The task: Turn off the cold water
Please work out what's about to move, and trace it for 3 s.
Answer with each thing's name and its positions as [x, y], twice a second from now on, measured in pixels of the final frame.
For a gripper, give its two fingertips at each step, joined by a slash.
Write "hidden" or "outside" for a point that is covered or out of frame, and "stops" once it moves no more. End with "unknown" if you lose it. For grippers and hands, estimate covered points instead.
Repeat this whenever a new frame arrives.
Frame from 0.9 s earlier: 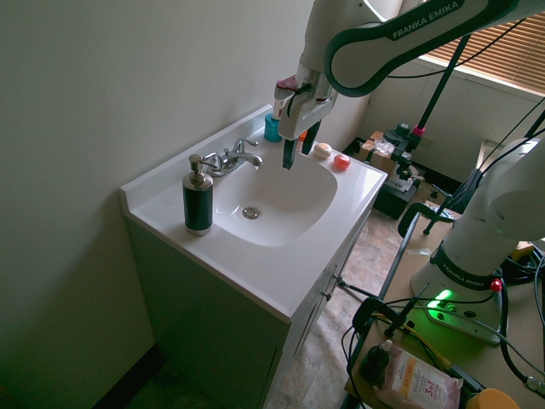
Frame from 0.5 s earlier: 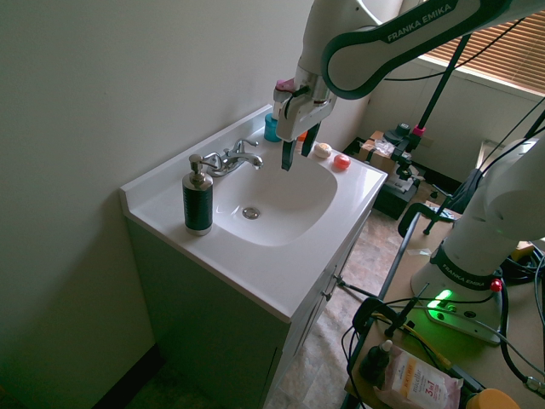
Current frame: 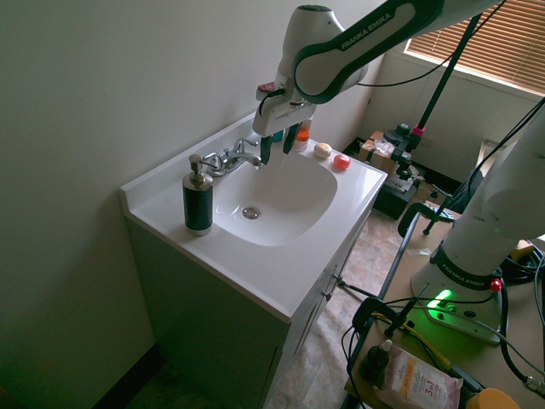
robot gripper: [264, 164]/[286, 153] [242, 156]/[264, 147] [242, 152]/[264, 145] [243, 149]/[266, 143] [247, 148]/[270, 142] [255, 148]/[277, 143] [251, 143]/[273, 137]

